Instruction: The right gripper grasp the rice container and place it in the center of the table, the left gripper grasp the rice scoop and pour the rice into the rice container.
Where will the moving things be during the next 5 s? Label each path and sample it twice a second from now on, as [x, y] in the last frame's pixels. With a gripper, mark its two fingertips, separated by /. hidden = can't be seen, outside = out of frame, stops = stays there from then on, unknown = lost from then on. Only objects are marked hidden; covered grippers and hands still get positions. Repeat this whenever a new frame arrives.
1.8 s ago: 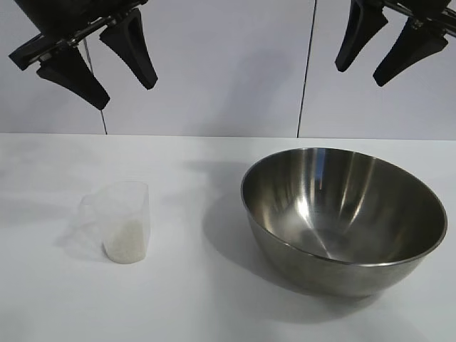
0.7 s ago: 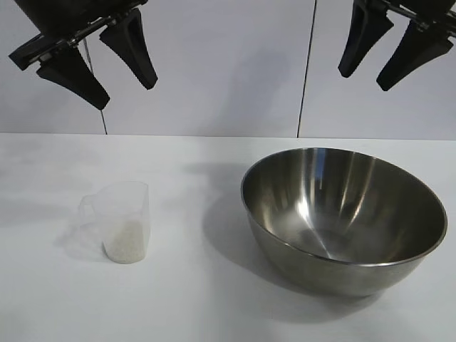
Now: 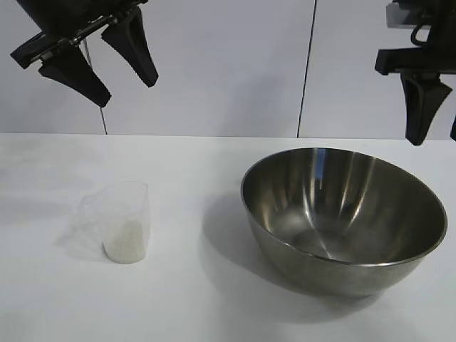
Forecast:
stainless steel bowl: [343, 220] [343, 220] [343, 220] [342, 220] [321, 218] [297, 217] [283, 218] [283, 219] [283, 219] [283, 212] [272, 191]
robot's left gripper: [114, 105]/[146, 91] [116, 102]/[147, 89] [116, 102]/[147, 88] [117, 99]/[148, 85] [119, 96]/[149, 82] stops
robot's right gripper: [422, 143]/[451, 144] [421, 173]/outside [414, 198]/outside [377, 221]/[416, 225] [391, 219]/[393, 219] [373, 210]/[374, 210] [365, 198]/[366, 198] [358, 199]/[372, 203] [349, 204]/[366, 209] [356, 211]/[357, 211] [340, 188]/[340, 188]

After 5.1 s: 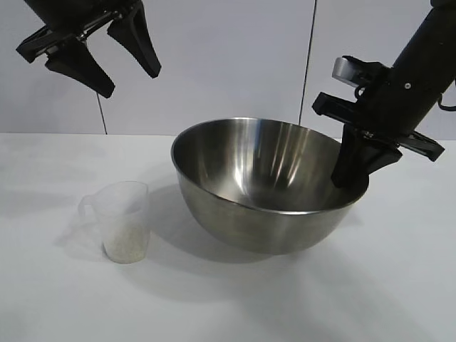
stainless steel bowl: [268, 185] [255, 204] [245, 214] [241, 217] stops
robot's left gripper: [119, 95]/[150, 81] [120, 92]/[150, 79] [120, 92]/[150, 79] [120, 92]/[150, 79] [120, 92]/[150, 79] [120, 92]/[150, 79] [121, 91]/[151, 78] [122, 88]/[152, 75] [118, 89]/[147, 78] [105, 52]/[135, 43] [29, 38]/[62, 31]
robot's right gripper: [339, 187]/[340, 187] [323, 198]/[323, 198] [319, 215]/[319, 216] [304, 212]/[327, 219] [318, 179]/[344, 184] [352, 134]/[379, 140] [385, 94]/[414, 101] [393, 78]/[423, 86] stops

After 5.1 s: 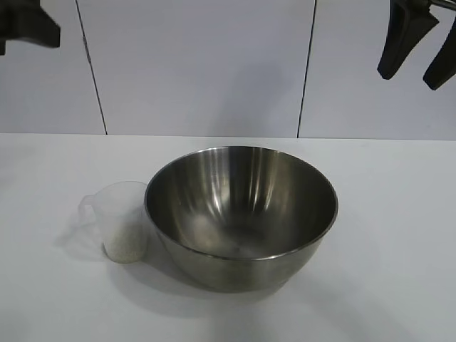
robot's left gripper: [10, 54]/[43, 49] outside/[22, 146] [4, 181]/[36, 193] [30, 217]/[62, 223] [32, 254]/[64, 261] [22, 250]/[56, 255] [27, 259]/[60, 265] [45, 241]/[78, 245] [53, 231]/[85, 234] [60, 241]/[91, 245] [71, 220]/[100, 222]
robot's right gripper: [392, 77]/[421, 84] [390, 74]/[419, 82] [390, 74]/[419, 81] [390, 74]/[419, 81] [389, 73]/[418, 81] [388, 72]/[417, 79] [387, 71]/[416, 78] [386, 71]/[415, 78] stops

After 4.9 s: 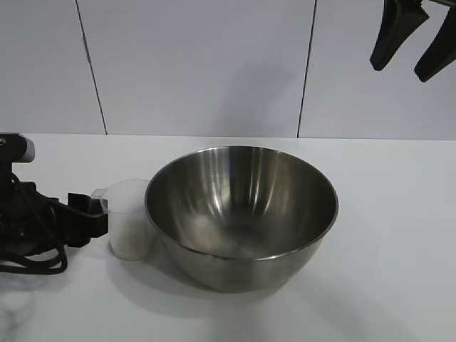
clear plastic measuring cup: [129, 217] [119, 216] [116, 215] [111, 216] [108, 176] [97, 136] [142, 108] [181, 93] [188, 95] [191, 87] [199, 87]
robot's left gripper: [69, 222]/[100, 224] [88, 222]/[89, 222] [86, 224]/[87, 224] [77, 227]/[78, 227] [71, 180]/[72, 180] [59, 133]/[59, 133] [111, 82]/[112, 82] [152, 71]/[152, 72] [156, 59]/[156, 60] [172, 54]/[172, 55] [196, 50]/[196, 50]

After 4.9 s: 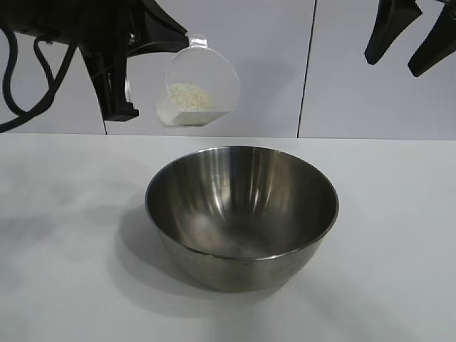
clear plastic measuring cup: [199, 85] [199, 101] [206, 91] [216, 76] [222, 76] [203, 79] [215, 80] [208, 74] [203, 71] [201, 65] [182, 41]
robot's left gripper: [188, 47]/[188, 47] [200, 65]/[200, 65] [207, 57]/[207, 58] [214, 32]/[214, 32] [219, 24]/[219, 25] [205, 28]/[205, 29] [226, 19]/[226, 19] [224, 17]/[224, 18] [224, 4]/[224, 5] [222, 4]/[222, 4] outside
robot's right gripper: [378, 63]/[406, 71] [376, 61]/[404, 69] [374, 60]/[402, 68] [374, 59]/[402, 68] [373, 59]/[401, 67] [372, 57]/[400, 65] [369, 55]/[397, 65] stops

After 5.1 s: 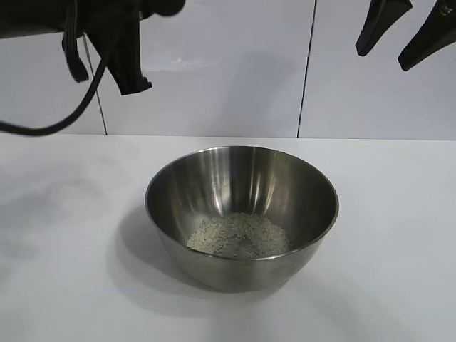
clear plastic measuring cup: [178, 37] [127, 28] [104, 40] [88, 149] [84, 179] [75, 167] [75, 183] [82, 197] [89, 199] [95, 198] [100, 197]
robot's left gripper: outside outside [55, 27]/[55, 27] [44, 136]/[44, 136] [40, 171]/[41, 171] [30, 163]/[31, 163] [42, 178]/[42, 178] [47, 191]/[49, 191] [44, 196]/[66, 198] [10, 191]/[35, 190] [32, 92]/[57, 86]

